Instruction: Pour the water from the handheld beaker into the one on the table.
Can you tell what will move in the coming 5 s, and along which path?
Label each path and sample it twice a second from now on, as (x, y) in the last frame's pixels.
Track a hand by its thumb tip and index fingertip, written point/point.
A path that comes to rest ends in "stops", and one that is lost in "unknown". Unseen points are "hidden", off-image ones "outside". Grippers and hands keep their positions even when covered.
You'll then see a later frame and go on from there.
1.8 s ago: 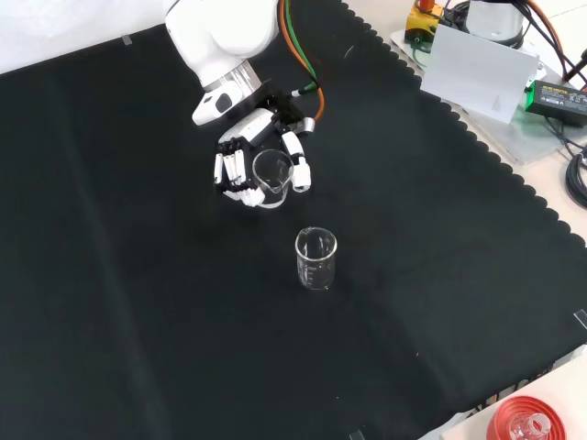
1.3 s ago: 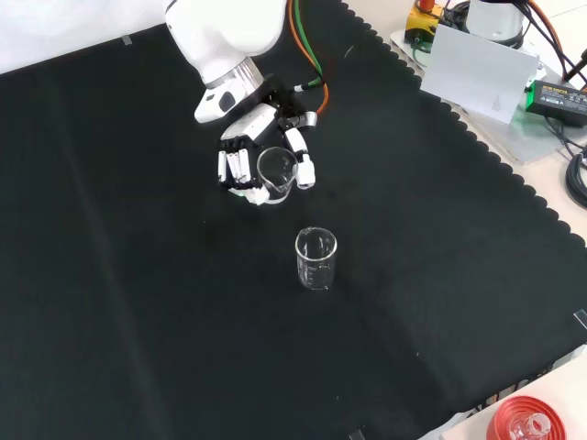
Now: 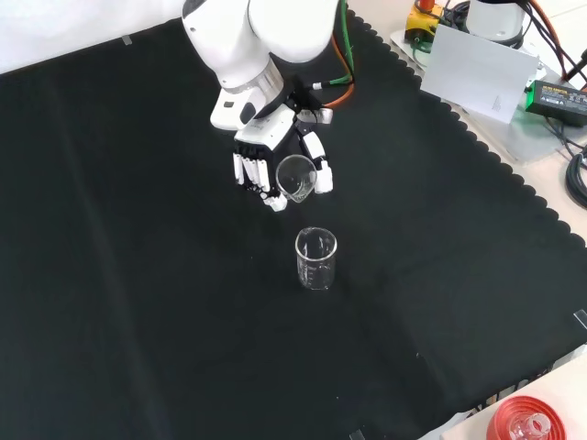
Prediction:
clear glass beaker: (296, 178) (300, 183) (301, 185) (303, 188) (306, 194) (308, 199) (309, 199) (309, 198) (310, 198) stops
white five-fingered robot hand: (322, 189)/(282, 203) (326, 195)/(285, 209) (327, 197)/(286, 211) (329, 200)/(289, 215) (332, 206)/(291, 220) (335, 211)/(293, 225) (335, 210)/(294, 225) (336, 209)/(295, 224) stops

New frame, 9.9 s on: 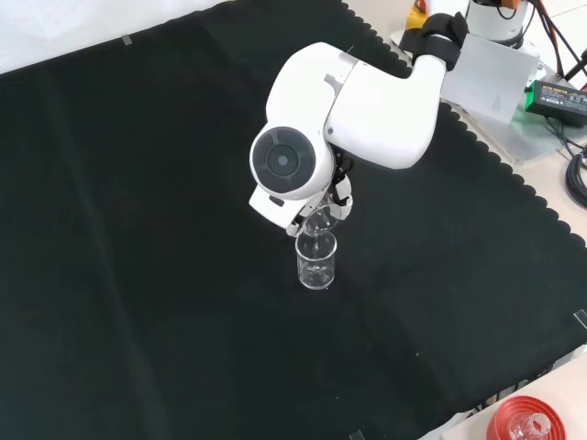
clear glass beaker: (318, 208) (321, 207) (322, 210) (321, 209) (320, 209) (320, 208) (321, 209) (323, 211) (322, 210) (316, 201) (312, 196)
white five-fingered robot hand: (342, 216)/(301, 233) (345, 214)/(304, 231) (345, 217)/(305, 234) (344, 217)/(304, 233) (343, 216)/(302, 233) (343, 215)/(302, 232) (344, 216)/(303, 233) (346, 217)/(305, 234) (345, 216)/(304, 232) (339, 207)/(297, 222) (336, 204)/(293, 219)

